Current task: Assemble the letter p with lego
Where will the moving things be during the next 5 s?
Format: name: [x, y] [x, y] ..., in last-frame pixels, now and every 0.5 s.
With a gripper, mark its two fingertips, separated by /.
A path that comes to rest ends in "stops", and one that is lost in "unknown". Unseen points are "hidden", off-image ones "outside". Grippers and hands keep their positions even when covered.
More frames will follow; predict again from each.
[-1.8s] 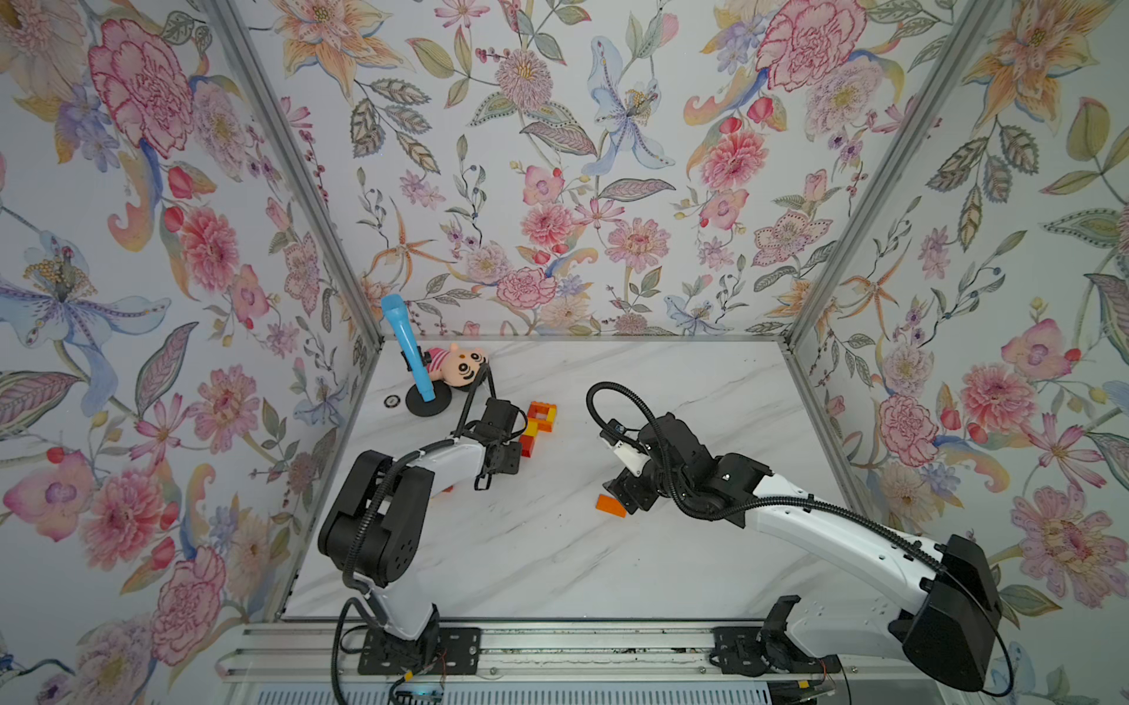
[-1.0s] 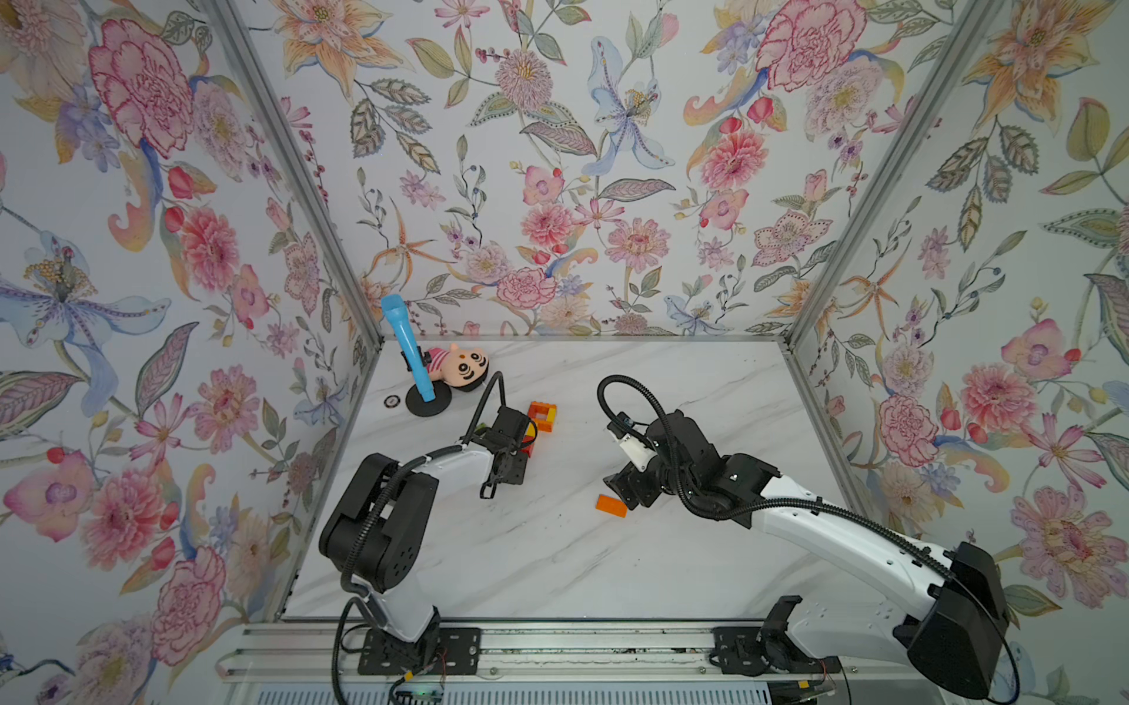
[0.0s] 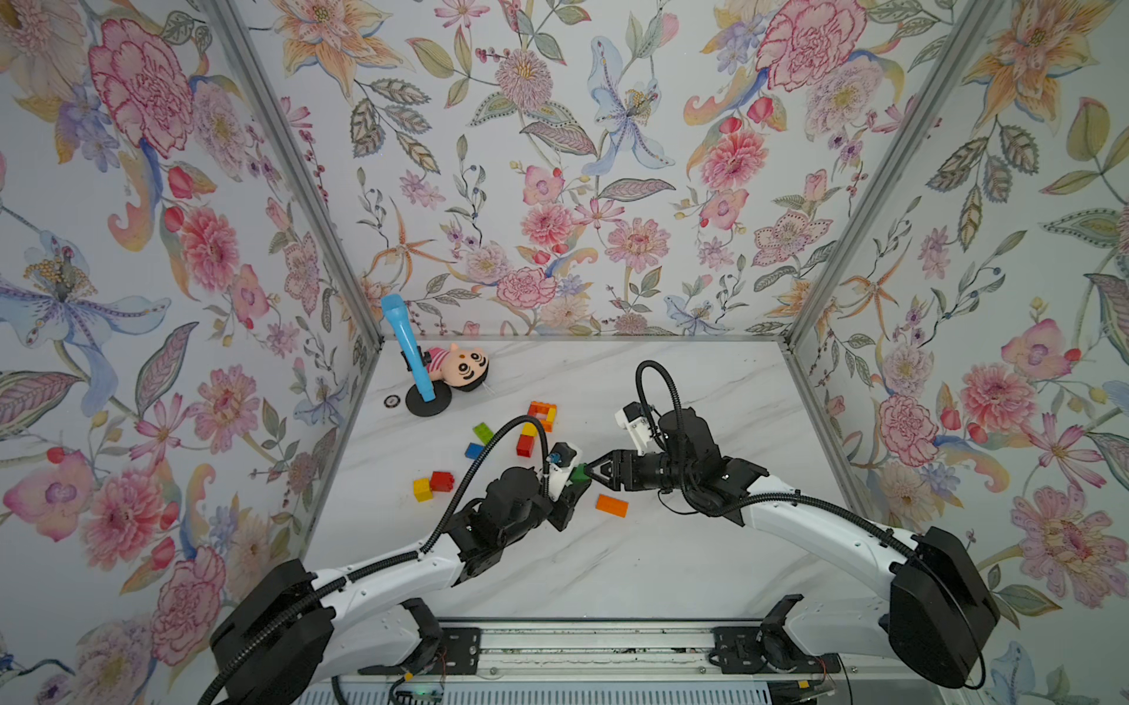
dark green lego brick: [580, 474] [596, 480] [611, 485] hidden hidden hidden [623, 485] stops
robot's left gripper: [578, 472]/[590, 483] [583, 476]/[595, 488] [557, 460]/[588, 483] [501, 459]/[539, 470] [494, 463]/[533, 472] stops
robot's right gripper: [585, 470]/[601, 470] [585, 476]/[592, 476] [606, 476]/[611, 476] [619, 509]/[625, 509] [620, 514]/[626, 514] [628, 503]/[634, 503] [625, 486]/[631, 484] stops

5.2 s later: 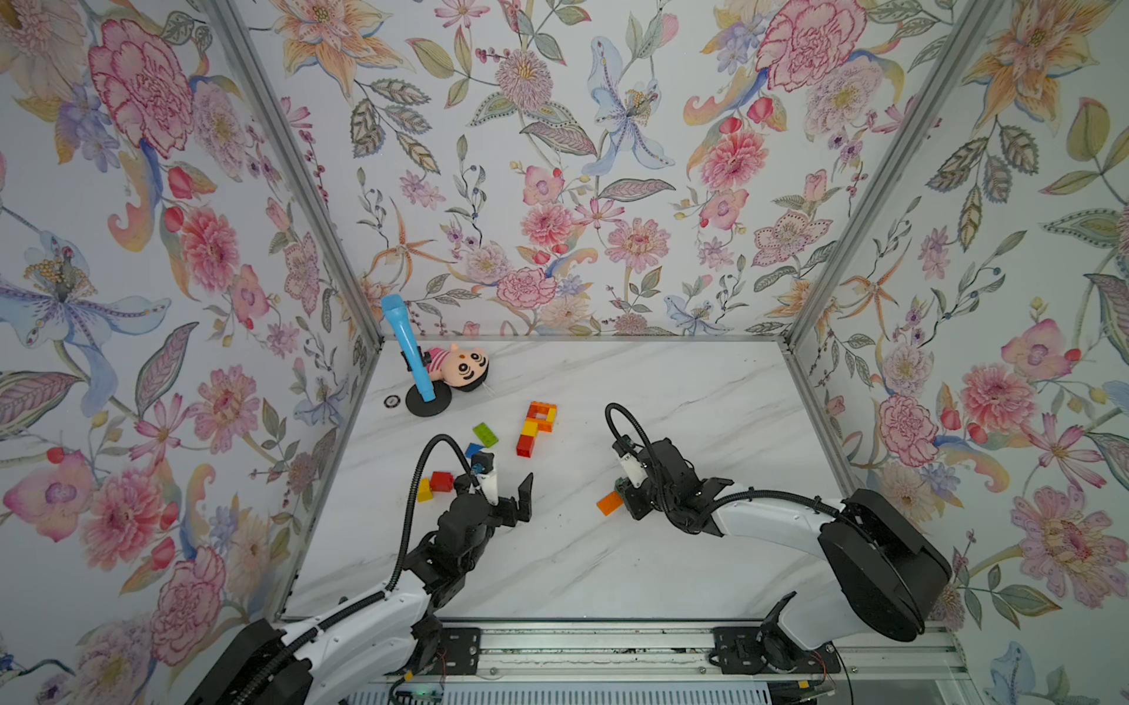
dark green lego brick: [623, 486] [612, 483] [598, 478] [600, 479] [619, 493] [626, 499] [626, 499] [626, 499] [626, 499] hidden hidden
orange lego brick: [612, 501] [602, 497] [587, 490] [587, 490] [607, 503] [614, 508] [614, 508] [614, 508] [614, 508] hidden hidden
blue lego brick: [476, 451] [476, 451] [476, 451] [476, 451] hidden hidden hidden hidden hidden hidden [552, 456]
robot's left gripper: [486, 467]/[531, 475] [481, 467]/[526, 474] [472, 461]/[519, 465] [464, 457]/[512, 459] [462, 444]/[509, 445] [454, 443]/[499, 443] [448, 447]/[488, 447] [461, 451]/[490, 452] [469, 450]/[487, 450] [489, 455]/[507, 450] [543, 453]/[556, 446]
robot's right gripper: [619, 488]/[623, 484] [608, 485]/[613, 482] [595, 480]/[599, 476] [596, 479]/[601, 476] [618, 494]/[623, 492] [619, 503]/[641, 493] [632, 487]/[661, 476] [638, 483]/[669, 474] [645, 476]/[677, 468] [619, 488]/[645, 480] [570, 500]/[594, 486]

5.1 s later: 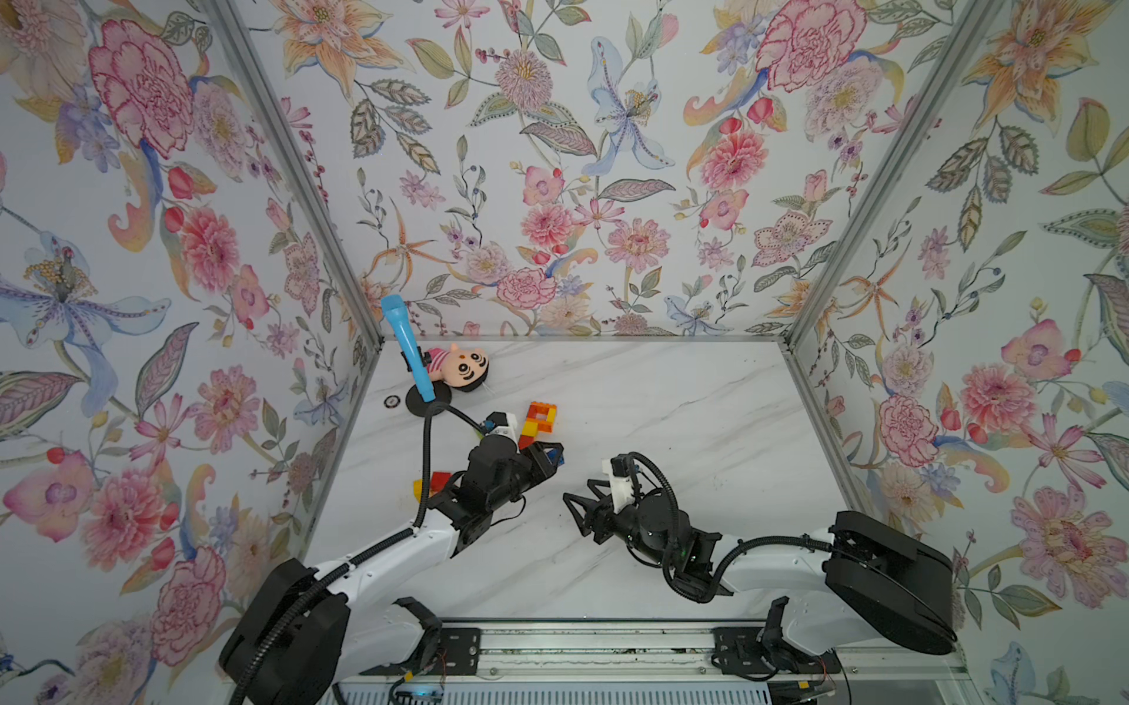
blue lego brick: [552, 456] [564, 458] [563, 456] [575, 460] [600, 484] [616, 510] [616, 515] [613, 509] [610, 506] stops
robot's left gripper: [548, 455]/[562, 447] [561, 458]/[573, 449] [558, 456]/[571, 446] [544, 460]/[573, 441] [510, 463]/[543, 445] [516, 466]/[550, 452] [520, 468]/[554, 454] [522, 466]/[556, 452] [522, 465]/[556, 452] [519, 471]/[553, 457] [513, 475]/[547, 461]
robot's right gripper: [565, 495]/[587, 482] [561, 470]/[579, 463] [561, 456]/[567, 455] [566, 460]/[572, 458] [598, 490]/[603, 487] [612, 513]/[618, 509] [609, 519]/[615, 515] [610, 512]/[616, 508] [603, 507]/[609, 504] stops

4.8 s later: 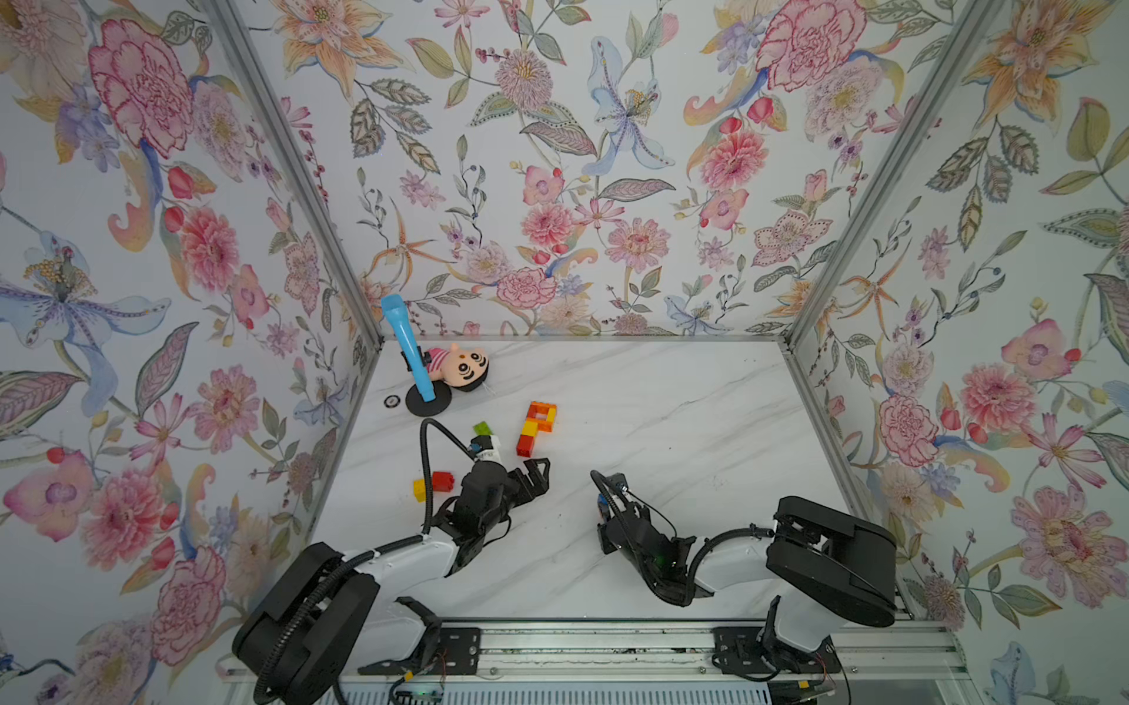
orange lego brick: hidden hidden hidden hidden [607, 502] hidden hidden hidden [586, 490] hidden hidden
blue lego brick: [605, 502] hidden hidden hidden [600, 488] [593, 499] [586, 490] [580, 483] [579, 476] [568, 471] [571, 490]
robot's left gripper: [514, 475]/[547, 461] [511, 475]/[544, 461] [511, 474]/[543, 460] [509, 475]/[543, 461] [508, 474]/[542, 460] [508, 475]/[542, 461] [505, 474]/[540, 461] [502, 470]/[537, 457] [497, 469]/[532, 455] [492, 463]/[528, 449] [490, 462]/[527, 448]
robot's right gripper: [601, 504]/[608, 502] [603, 502]/[610, 500] [601, 501]/[608, 500] [598, 491]/[604, 490] [596, 493]/[602, 490] [589, 502]/[595, 498] [582, 494]/[588, 490] [577, 485]/[582, 482] [574, 482]/[579, 478] [565, 476]/[570, 473] [570, 495]/[575, 492]

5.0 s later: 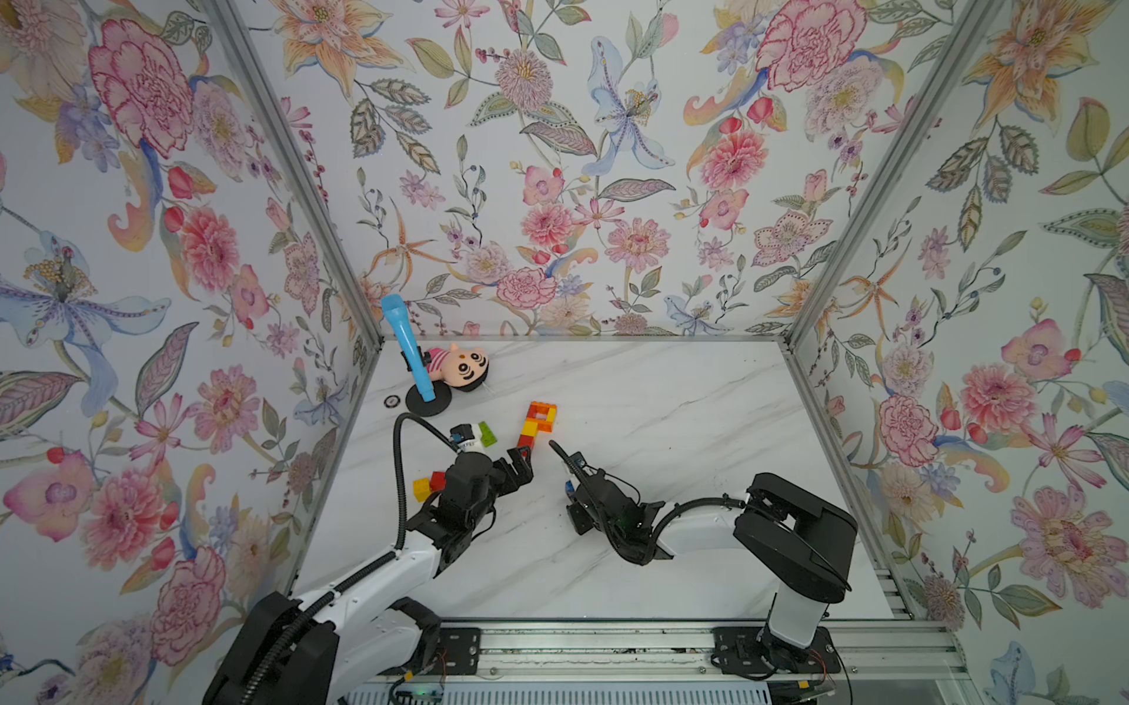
lime green lego brick: [485, 434] [485, 434] hidden hidden hidden hidden hidden hidden [577, 441] [590, 476] [594, 487]
robot's left gripper: [490, 462]/[527, 448] [483, 455]/[522, 441] [467, 447]/[509, 433] [467, 436]/[508, 424] [467, 442]/[500, 432] [467, 441]/[490, 434] [470, 438]/[483, 434] [476, 435]/[490, 432] [565, 450]/[579, 457] [585, 481]/[596, 492] [586, 483]/[597, 495]
robot's right gripper: [570, 495]/[575, 492] [571, 506]/[580, 500] [566, 517]/[588, 500] [576, 499]/[601, 481] [625, 473]/[653, 457] [635, 472]/[665, 456] [637, 470]/[668, 455] [655, 460]/[685, 454] [659, 459]/[687, 458] [655, 464]/[683, 463] [650, 466]/[678, 465]

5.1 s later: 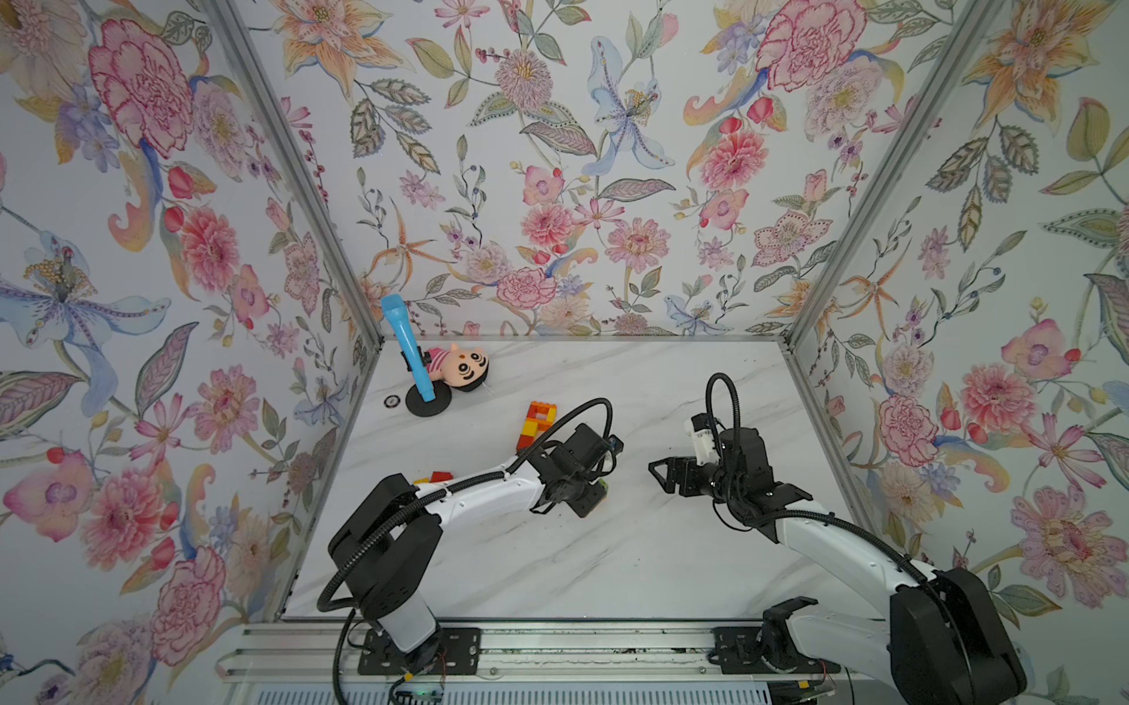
robot's right gripper: [650, 467]/[677, 465] [646, 466]/[674, 464] [637, 466]/[664, 463] [613, 477]/[637, 473] [606, 479]/[626, 477] [602, 478]/[615, 477] stops

